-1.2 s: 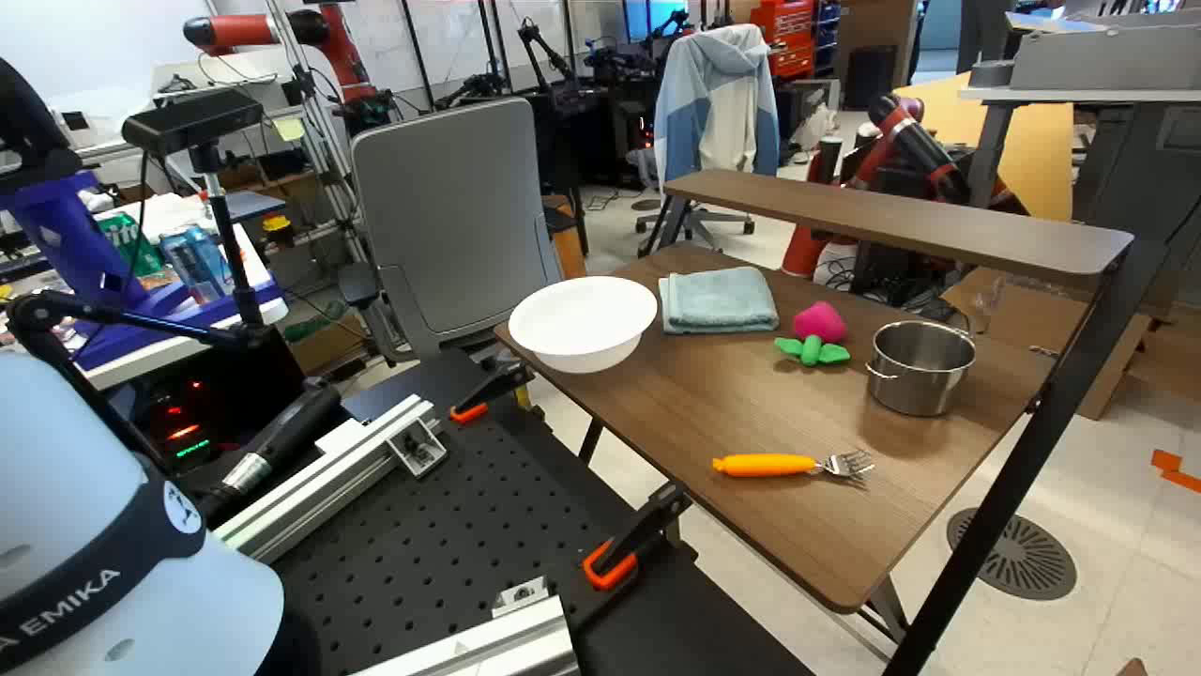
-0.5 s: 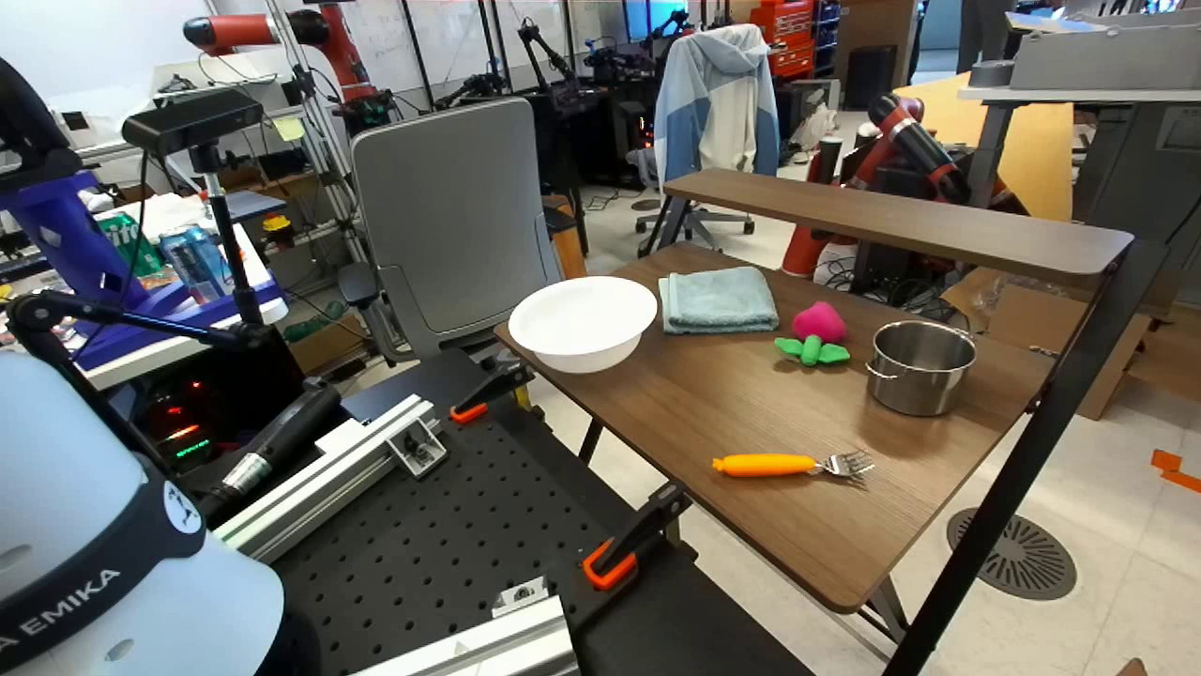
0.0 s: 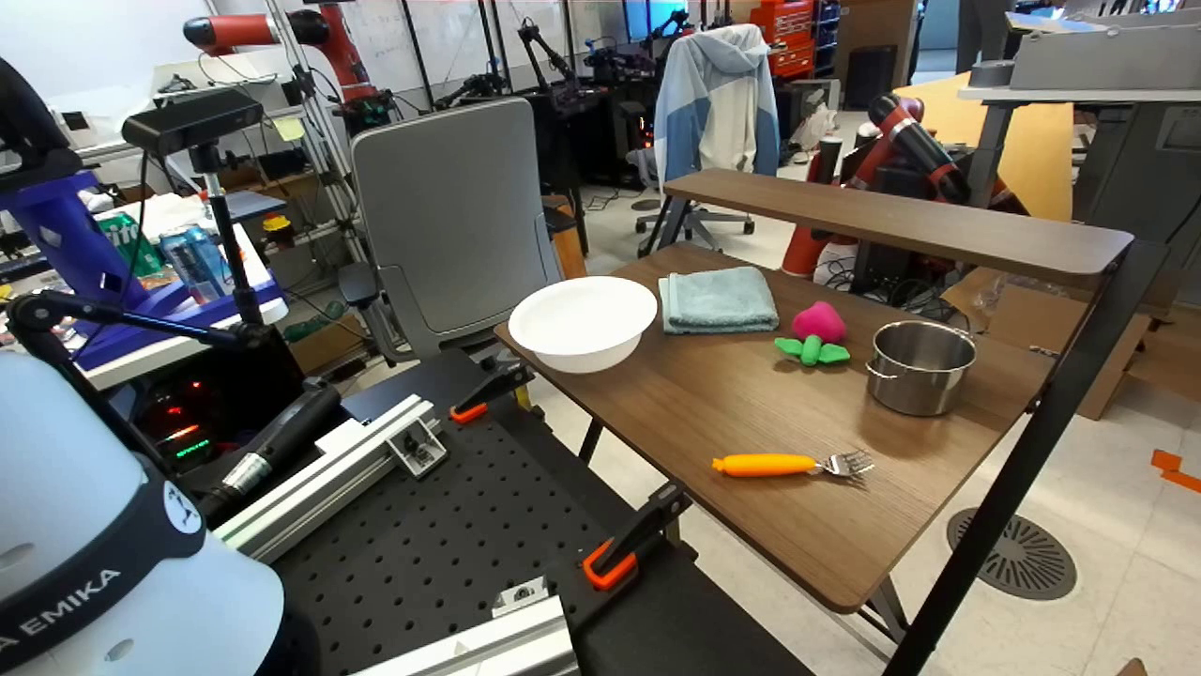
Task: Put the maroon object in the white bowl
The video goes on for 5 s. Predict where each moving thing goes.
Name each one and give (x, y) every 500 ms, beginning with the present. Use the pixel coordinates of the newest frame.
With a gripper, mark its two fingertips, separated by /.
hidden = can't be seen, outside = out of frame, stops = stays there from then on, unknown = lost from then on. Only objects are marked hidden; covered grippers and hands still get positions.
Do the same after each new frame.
gripper: outside outside (837, 74)/(725, 87) (839, 167)/(768, 153) (839, 232)/(791, 215) (845, 229)/(797, 213) (830, 253)/(793, 231) (807, 288)/(787, 263) (810, 334)/(800, 305) (823, 343)/(821, 315) (830, 359)/(830, 341)

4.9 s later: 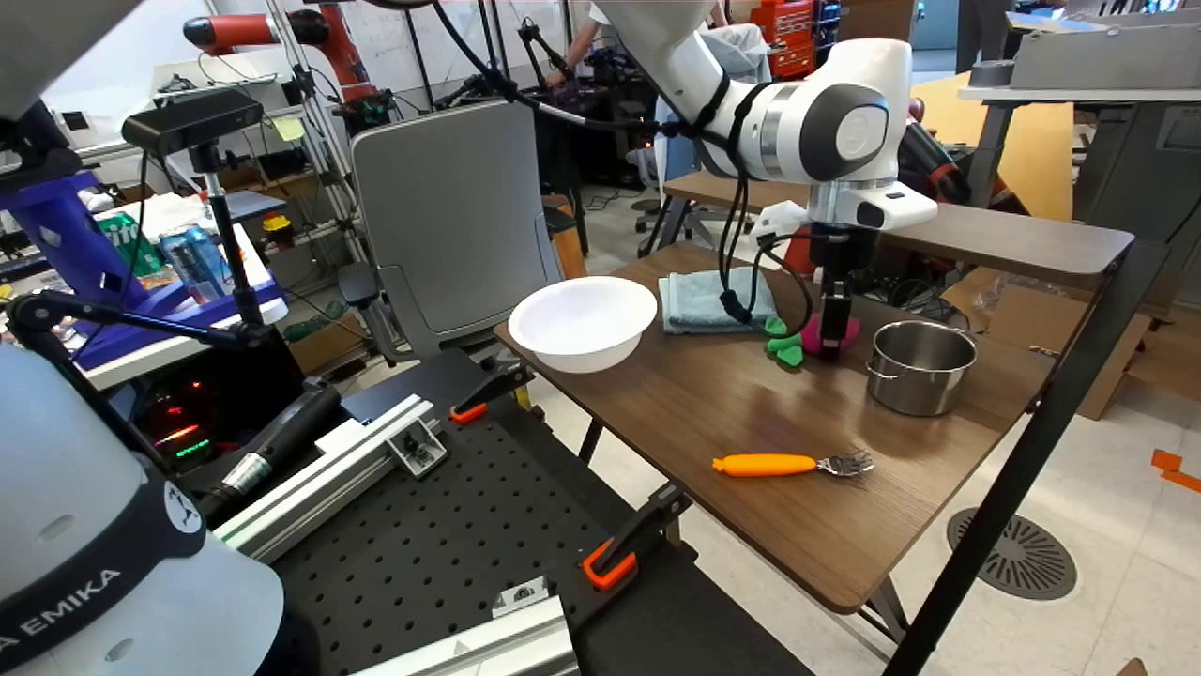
maroon plush radish with green leaves: (816, 338) (809, 321) (763, 290) (698, 252) (654, 260) (627, 273) (604, 284) (594, 306) (590, 326) stops
gripper: (829, 360)/(829, 339) (827, 345)/(827, 339) (794, 302)/(794, 298) (723, 261)/(721, 259) (675, 272)/(673, 270) (649, 283)/(646, 283) (625, 292)/(622, 292) (617, 316)/(613, 315) (616, 335)/(606, 333) (624, 319)/(601, 316) (627, 267)/(603, 267)

